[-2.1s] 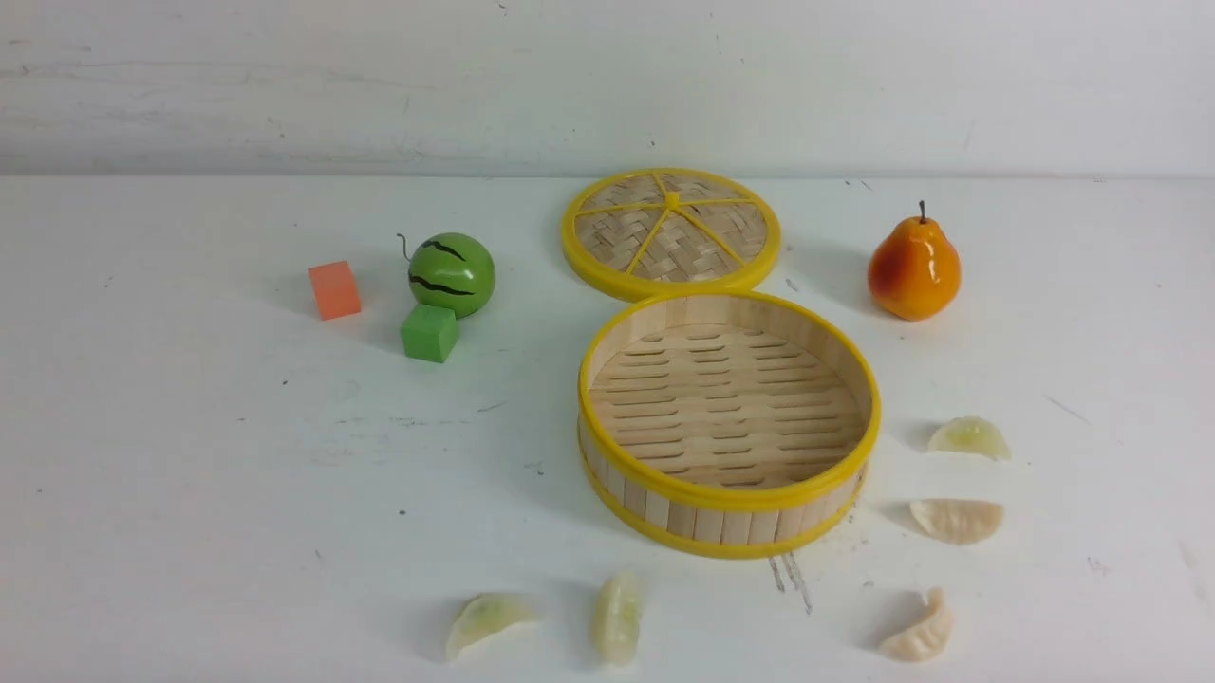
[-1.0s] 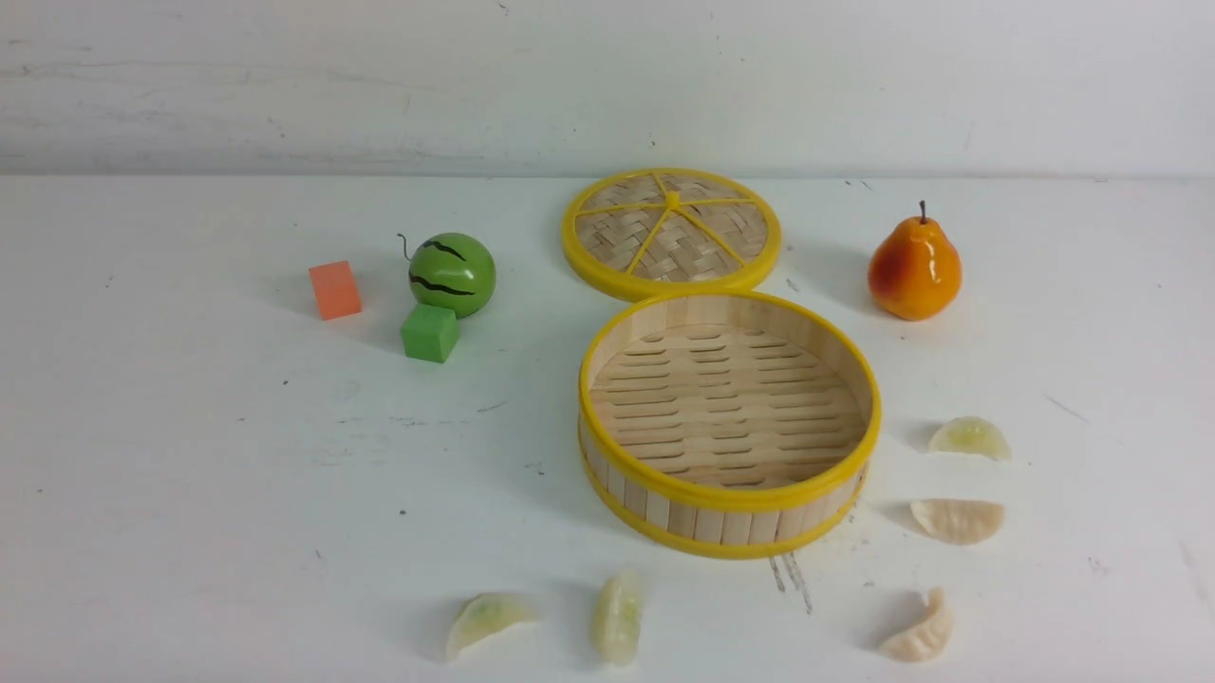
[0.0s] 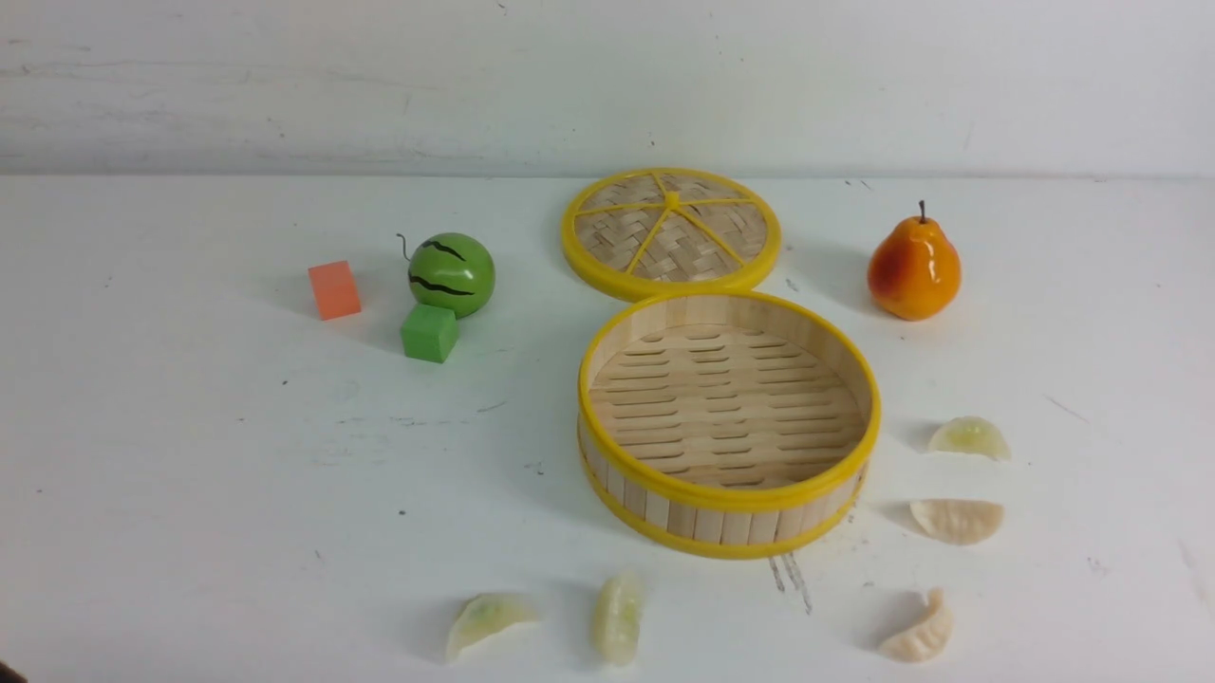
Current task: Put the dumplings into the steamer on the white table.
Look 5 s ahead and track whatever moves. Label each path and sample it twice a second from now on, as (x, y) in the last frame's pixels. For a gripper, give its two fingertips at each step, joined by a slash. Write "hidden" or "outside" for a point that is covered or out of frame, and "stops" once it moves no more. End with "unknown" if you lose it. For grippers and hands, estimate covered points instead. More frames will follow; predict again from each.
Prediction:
pale green dumpling: (490, 620) (490, 620) (490, 620) (490, 620) (490, 620) (486, 620) (508, 581) (683, 386) (728, 372) (742, 390) (754, 387)
robot's left gripper: outside outside outside/(21, 555) (77, 505)/(95, 505) (361, 548)/(379, 555) (446, 605)/(502, 650) (470, 603)/(494, 620) (689, 335)/(721, 342) (750, 375)/(779, 379) (713, 362)/(790, 373) (676, 102)/(779, 107)
robot's right gripper: outside outside outside (1159, 438)/(1159, 438) (1033, 519)/(1034, 518) (1037, 520)/(1040, 518) (1037, 520)/(1041, 517) (1064, 525)/(1068, 521) outside outside outside

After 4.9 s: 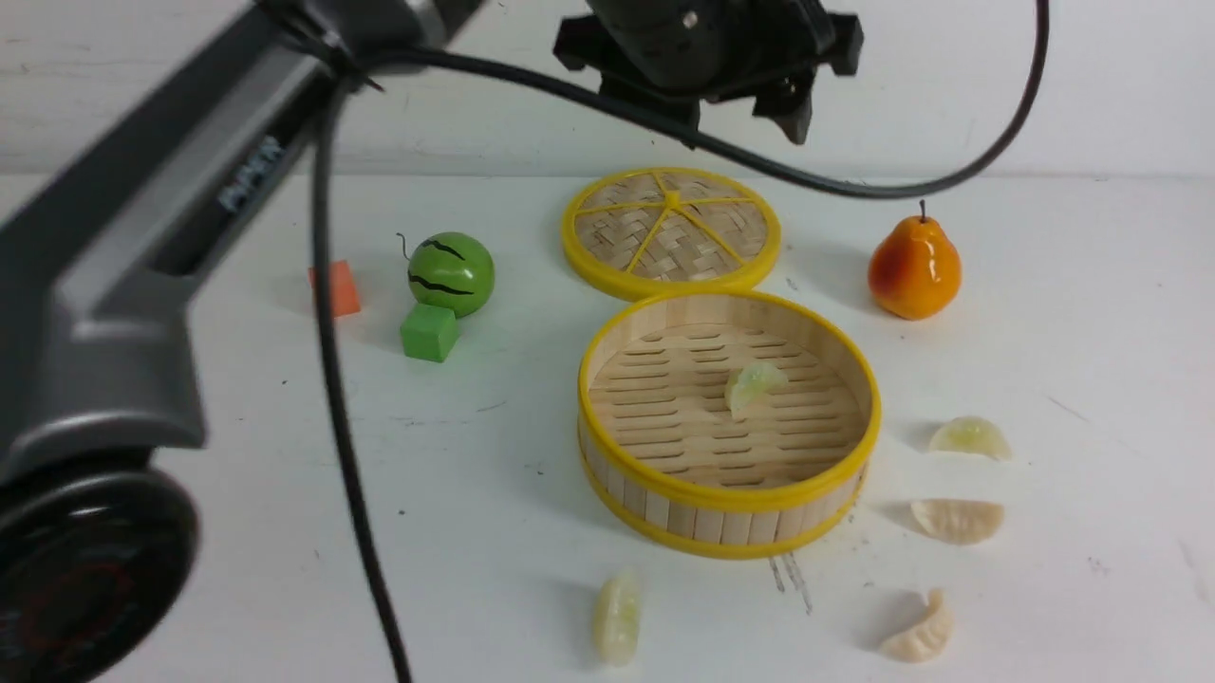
pale green dumpling: (617, 619) (617, 619) (612, 618) (590, 615) hidden hidden (707, 371) stops
robot's left gripper: (700, 123)/(800, 126) (479, 438)/(577, 468) (555, 559)/(641, 581) (575, 629)/(611, 641) (604, 482)/(642, 495) (702, 369)/(736, 378) (671, 384)/(723, 395) (647, 129)/(682, 137) (429, 261)/(429, 261) (178, 566)/(178, 566) (138, 616)/(138, 616)
robot's right gripper: outside outside outside outside outside outside outside (1164, 480)/(1165, 479) (986, 604)/(991, 595) (880, 607)/(976, 591) (906, 651)/(947, 648)

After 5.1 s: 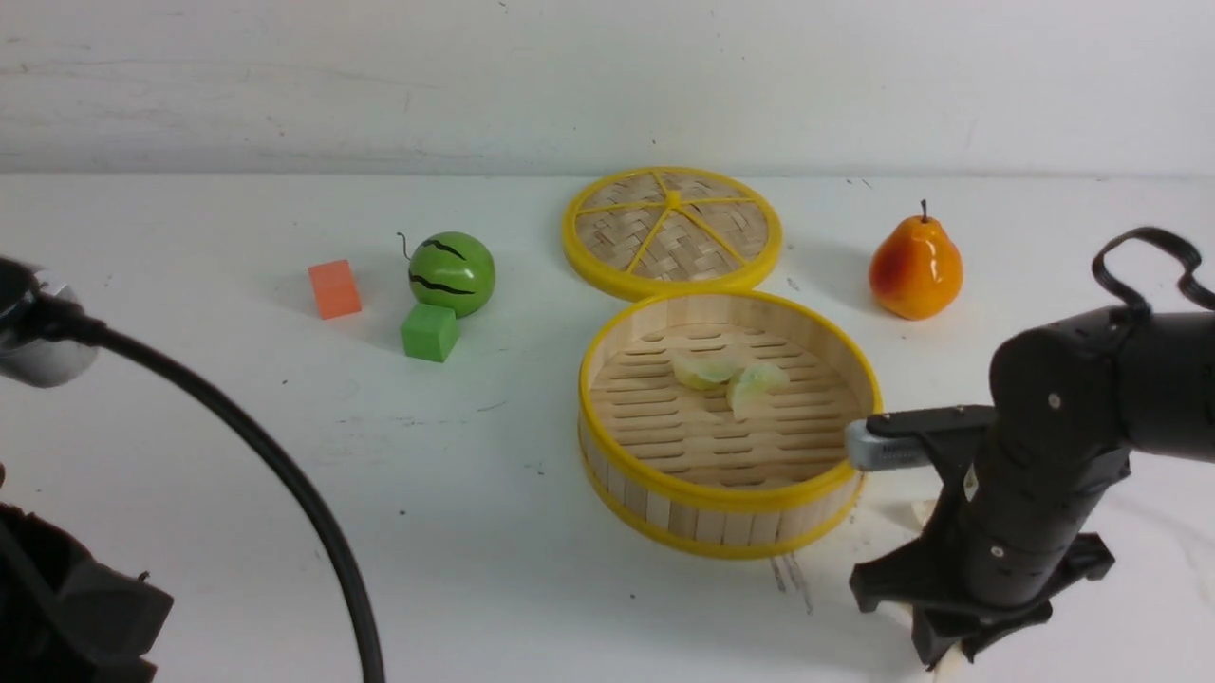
cream dumpling: (942, 645) (809, 383) (678, 410) (664, 414) stops
cream dumpling: (957, 518) (957, 518) (957, 518) (957, 518) (957, 518) (958, 521) (957, 509) (813, 442) (723, 434) stops
robot's left gripper: (136, 612)/(136, 613) (145, 596)/(146, 596) (141, 632)/(141, 633) (128, 648)/(130, 649) (133, 640)/(136, 642) (154, 632)/(158, 635) (149, 639)/(154, 642) (170, 607)/(176, 612) (139, 649)/(147, 655) (152, 632)/(160, 637) (154, 625)/(164, 632)
robot's right gripper: (919, 649)/(952, 643) (788, 382)/(819, 374) (661, 411)/(688, 401) (671, 396)/(728, 367) (947, 459)/(996, 424) (924, 520)/(956, 477) (948, 540)/(968, 518) (745, 375)/(773, 359) (696, 442)/(737, 423) (890, 338)/(964, 297) (949, 462)/(998, 420)

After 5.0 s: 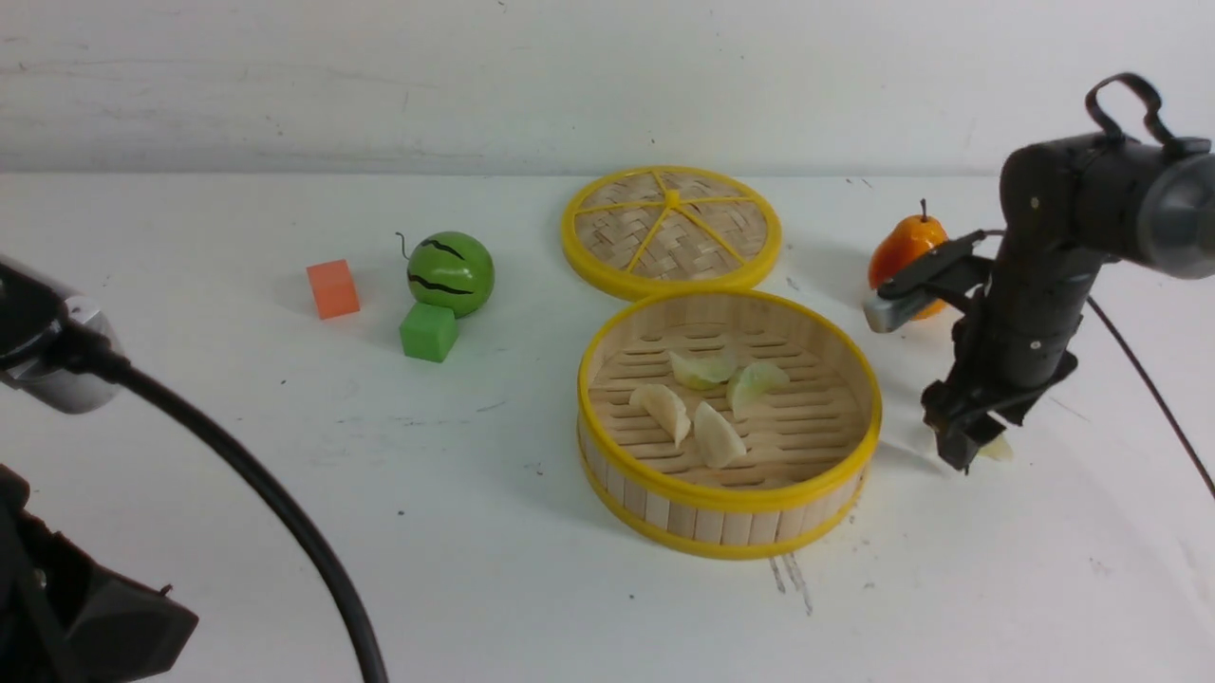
pale green dumpling: (976, 440) (970, 407) (826, 353) (799, 435) (786, 427) stops
robot's left gripper: (154, 625)/(164, 632) (151, 623)/(164, 631) (143, 615)/(158, 625) outside outside (3, 675)/outside outside stops
robot's right gripper: (951, 458)/(1001, 416) (958, 455)/(976, 440) (809, 371)/(833, 358) (787, 450)/(819, 439) (776, 316)/(835, 293) (975, 308)/(975, 307) (1204, 345)/(1204, 345) (1213, 380)/outside outside outside outside

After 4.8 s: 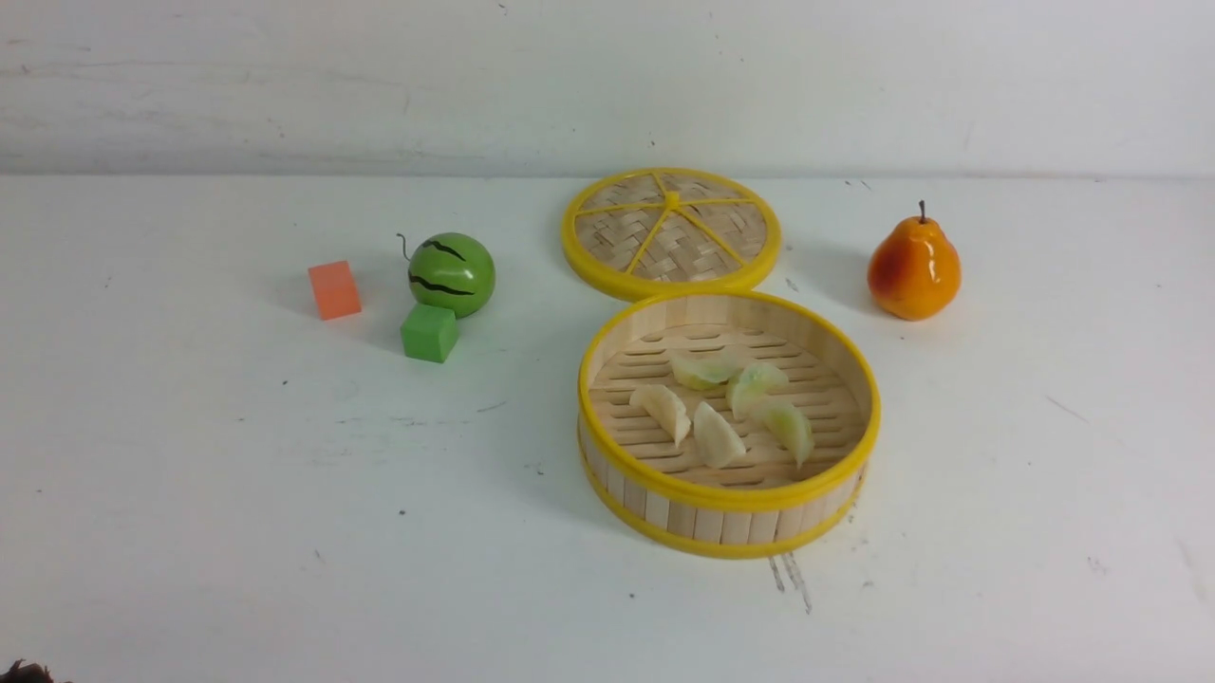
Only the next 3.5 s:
robot's left gripper: outside outside outside (30, 623)/(30, 623) outside outside stops

